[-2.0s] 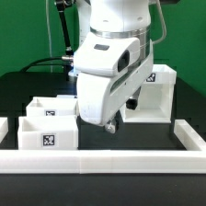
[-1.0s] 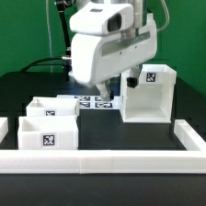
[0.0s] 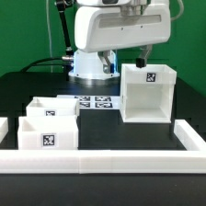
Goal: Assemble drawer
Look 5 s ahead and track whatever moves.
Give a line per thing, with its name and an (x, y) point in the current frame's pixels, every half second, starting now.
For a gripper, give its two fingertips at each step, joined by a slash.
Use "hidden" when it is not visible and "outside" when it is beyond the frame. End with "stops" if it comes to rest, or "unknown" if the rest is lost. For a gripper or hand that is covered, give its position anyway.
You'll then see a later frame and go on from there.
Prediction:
white drawer housing: (148, 93) (148, 93) (148, 93) (148, 93) (148, 93) (148, 93) (148, 93) (143, 93) (137, 94) (134, 99) (135, 105)
gripper: (112, 73)/(137, 68) (119, 68)/(146, 64) (125, 63)/(154, 62) (137, 61)/(164, 60) (143, 61)/(171, 61) (151, 69)/(178, 69) (154, 73)/(176, 72) (164, 74)/(166, 74) (155, 74)/(157, 74) (154, 78)/(156, 78) (159, 85)/(161, 85)

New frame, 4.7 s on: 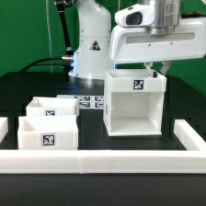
white drawer housing: (135, 102) (135, 107) (136, 111) (138, 112) (142, 112) (145, 111) (153, 112) (161, 116) (164, 118) (166, 121) (166, 121)
gripper: (157, 81)/(158, 81) (159, 88)/(161, 87) (160, 89)/(162, 89) (161, 90)/(163, 90) (163, 93)/(165, 93) (167, 92)/(169, 93) (167, 96)/(168, 96) (176, 101)/(177, 101) (183, 106)/(184, 107) (182, 106)/(186, 108) (172, 97)/(192, 102)

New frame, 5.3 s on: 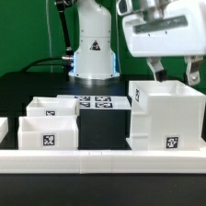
gripper: (161, 79)/(188, 80) (153, 78)/(184, 79) (129, 73)/(166, 72) (104, 77)/(144, 76) (81, 90)/(120, 88) (67, 97)/(105, 94) (56, 106)/(92, 103) (51, 111)/(86, 107) (53, 120)/(86, 117) (54, 130)/(87, 127) (54, 135)/(86, 131)

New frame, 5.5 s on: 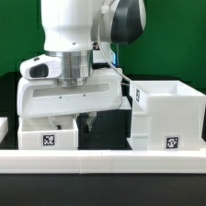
white drawer with knob: (48, 135) (49, 133) (50, 130) (58, 130) (69, 130) (80, 132) (89, 133) (99, 133) (109, 133) (115, 136) (119, 137)
gripper: (61, 135)/(82, 132) (70, 134)/(72, 134) (71, 133)/(73, 132) (70, 125)/(72, 125) (71, 126)/(72, 126) (81, 127)/(81, 126) (86, 129)/(87, 129) (90, 129)/(90, 128) (96, 129)/(96, 128) (102, 133)/(101, 132) (104, 133)/(104, 132)

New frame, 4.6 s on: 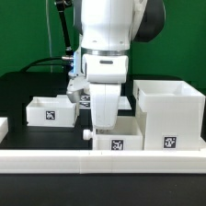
white drawer with knob: (116, 137) (120, 137) (124, 137) (128, 138) (129, 138) (129, 138) (129, 138) (130, 137) (132, 137) stops
gripper: (101, 133)/(101, 132) (106, 133)/(105, 132) (106, 134)/(106, 133) (113, 134)/(113, 133) (114, 138)/(112, 129) (116, 125)/(113, 114) (96, 119)/(96, 108) (85, 137)/(86, 123) (94, 143)/(95, 128) (95, 143)/(97, 127) (91, 142)/(95, 127)

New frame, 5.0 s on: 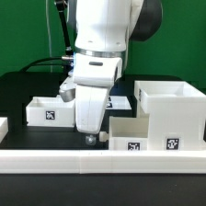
white drawer with knob: (132, 138) (133, 138) (134, 138) (134, 138) (135, 138) (137, 138) (137, 138) (144, 139) (150, 139) (152, 139) (154, 139)
gripper: (91, 142)/(95, 127) (96, 141)/(95, 126) (95, 141)/(95, 126) (96, 140)/(96, 125) (97, 138)/(97, 121) (106, 141)/(106, 124) (105, 142)/(105, 124) (118, 143)/(115, 125) (111, 144)/(108, 125) (125, 143)/(120, 124) (118, 143)/(114, 124)

